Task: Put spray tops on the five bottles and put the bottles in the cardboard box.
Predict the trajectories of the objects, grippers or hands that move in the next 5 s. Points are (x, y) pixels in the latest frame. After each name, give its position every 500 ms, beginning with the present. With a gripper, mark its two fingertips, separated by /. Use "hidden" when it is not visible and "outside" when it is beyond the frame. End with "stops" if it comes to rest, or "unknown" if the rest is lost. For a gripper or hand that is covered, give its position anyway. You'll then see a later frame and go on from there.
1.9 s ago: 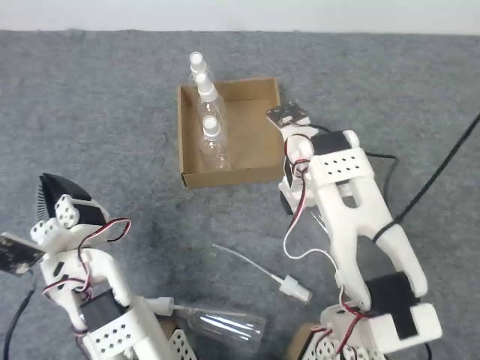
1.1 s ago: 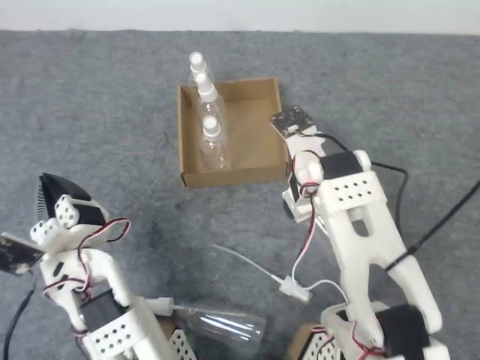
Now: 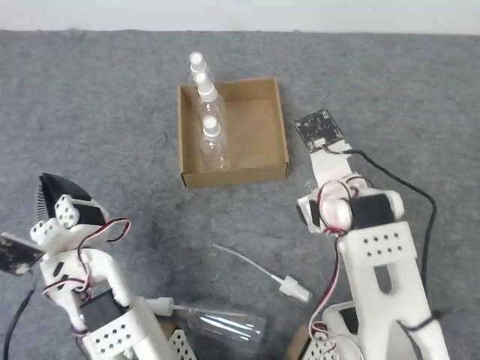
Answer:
clear plastic bottle: (323, 213) (324, 210) (325, 206) (326, 204) (326, 204) (335, 201) (355, 195) (374, 190) (386, 188) (389, 189) (391, 189)
left gripper: (41, 177)/(43, 173) (41, 177)/(43, 173) (41, 177)/(43, 173) (41, 177)/(43, 173) (63, 164)/(67, 161) (78, 148)/(83, 147) (156, 172)/(168, 176) (221, 203)/(235, 213) (253, 234)/(262, 252) (267, 250)/(270, 270) (279, 264)/(277, 286)
right gripper: (299, 205)/(335, 193) (299, 199)/(335, 187) (299, 192)/(336, 182) (301, 189)/(338, 179) (301, 189)/(338, 179) (310, 185)/(347, 177) (333, 175)/(371, 171) (355, 167)/(394, 168) (370, 164)/(408, 169) (373, 165)/(411, 170) (376, 165)/(414, 171)

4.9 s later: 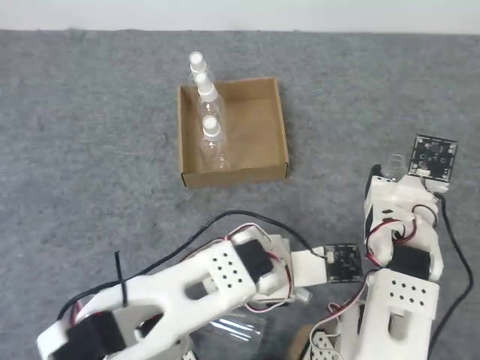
clear plastic bottle: (391, 189) (391, 189) (391, 189) (391, 189) (391, 189) (391, 189) (391, 190) (388, 190) (384, 189) (371, 187) (357, 184)
white spray top with tube: (276, 278) (276, 278) hidden hidden hidden hidden hidden hidden (277, 209) (258, 195) (239, 182)
left gripper: (277, 263)/(276, 285) (284, 269)/(279, 291) (288, 275)/(281, 292) (289, 277)/(283, 291) (285, 279)/(280, 291) (277, 280)/(272, 293) (272, 273)/(267, 285) (269, 244)/(269, 257) (269, 206)/(279, 215) (248, 189)/(265, 196) (227, 172)/(251, 177)
right gripper: (376, 165)/(414, 171) (376, 165)/(414, 171) (376, 165)/(414, 171) (376, 165)/(414, 171) (376, 165)/(414, 171) (376, 165)/(414, 171) (375, 166)/(413, 172) (372, 166)/(410, 172) (367, 166)/(405, 169) (352, 164)/(390, 168) (337, 163)/(376, 166)

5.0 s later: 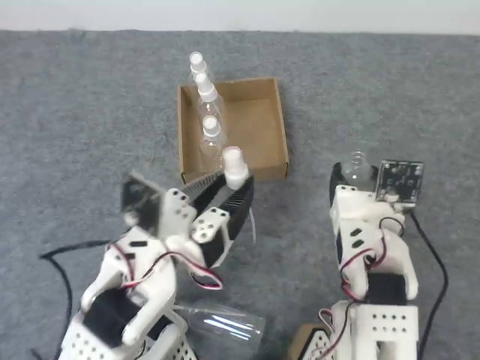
clear plastic bottle: (357, 184) (335, 190) (317, 196) (291, 204) (275, 206) stops
white spray top with tube: (239, 182) (197, 160) (191, 154) (169, 146) (151, 142) (172, 151) (189, 156) (206, 160) (222, 166) (238, 177) (253, 189)
left gripper: (227, 172)/(251, 177) (182, 155)/(209, 153) (179, 153)/(202, 146) (159, 146)/(176, 133) (139, 142)/(155, 130) (161, 150)/(176, 138) (175, 153)/(193, 142) (189, 155)/(210, 147) (203, 159)/(227, 153) (219, 167)/(243, 165) (234, 176)/(261, 178)
right gripper: (337, 163)/(376, 166) (312, 169)/(347, 165) (289, 179)/(323, 169) (266, 191)/(296, 175) (246, 196)/(274, 176) stops

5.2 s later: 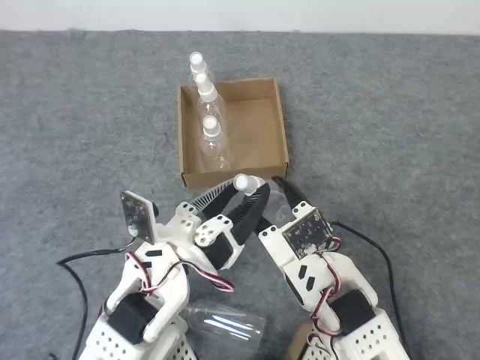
clear plastic bottle: (276, 206) (276, 206) (277, 204) (278, 204) (278, 204) (278, 204) (278, 204) (276, 202) (274, 187) (273, 163) (271, 140)
white spray top with tube: (259, 193) (259, 193) (261, 192) (263, 192) (263, 191) (263, 191) (263, 191) (265, 186) (265, 169) (264, 144) (263, 120)
left gripper: (239, 178)/(267, 184) (226, 170)/(253, 173) (210, 166)/(239, 166) (220, 164)/(249, 167) (216, 160)/(245, 162) (191, 148)/(220, 146) (137, 148)/(163, 137) (99, 170)/(122, 152) (84, 178)/(105, 157) stops
right gripper: (247, 196)/(274, 177) (247, 196)/(274, 177) (248, 195)/(276, 176) (249, 194)/(277, 176) (249, 194)/(277, 176) (249, 194)/(277, 175) (249, 194)/(277, 175) (248, 189)/(278, 173) (247, 173)/(279, 158) (246, 148)/(279, 135) (245, 123)/(278, 111)

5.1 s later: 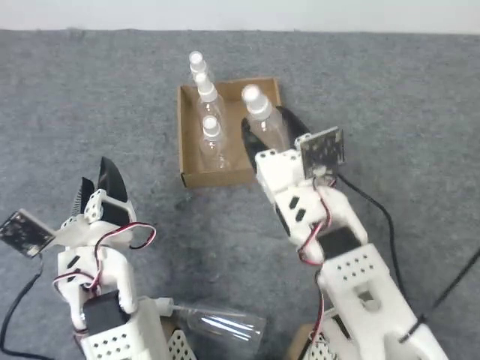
clear plastic bottle: (271, 135) (271, 103) (261, 98) (258, 100) (257, 100) (259, 98) (261, 99) (261, 101) stops
white spray top with tube: (263, 115) (265, 83) (255, 79) (253, 80) (252, 81) (257, 79) (261, 79) stops
right gripper: (245, 119)/(278, 106) (247, 87)/(281, 80) (239, 81)/(270, 75) (238, 82)/(268, 76) (238, 82)/(267, 77) (241, 80)/(271, 75) (245, 85)/(282, 81) (247, 87)/(288, 82) (252, 96)/(293, 90) (261, 111)/(302, 104) (272, 131)/(313, 123)

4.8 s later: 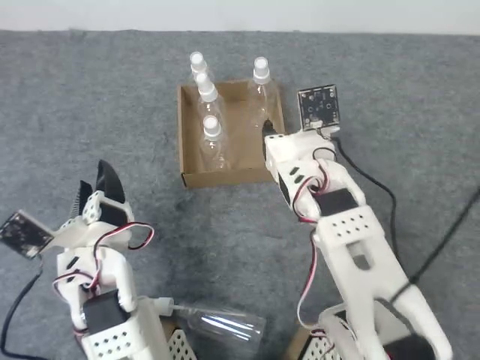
clear plastic bottle: (223, 323) (223, 323) (223, 323) hidden hidden hidden hidden hidden hidden (255, 253) (253, 250)
white spray top with tube: (176, 308) (176, 308) (176, 308) (176, 308) (176, 308) (176, 307) (175, 307) (175, 299) (178, 263) (180, 233) (178, 233)
left gripper: (81, 180)/(101, 160) (70, 181)/(89, 159) (57, 186)/(75, 163) (53, 187)/(71, 163) (51, 186)/(69, 162) stops
right gripper: (268, 120)/(309, 113) (277, 147)/(319, 138) (238, 207)/(270, 184) (223, 255)/(245, 226) (214, 301)/(226, 266) (207, 336)/(212, 299) (209, 335)/(215, 300) (212, 326)/(221, 295) (223, 290)/(240, 262) (237, 259)/(258, 235) (233, 255)/(254, 231)

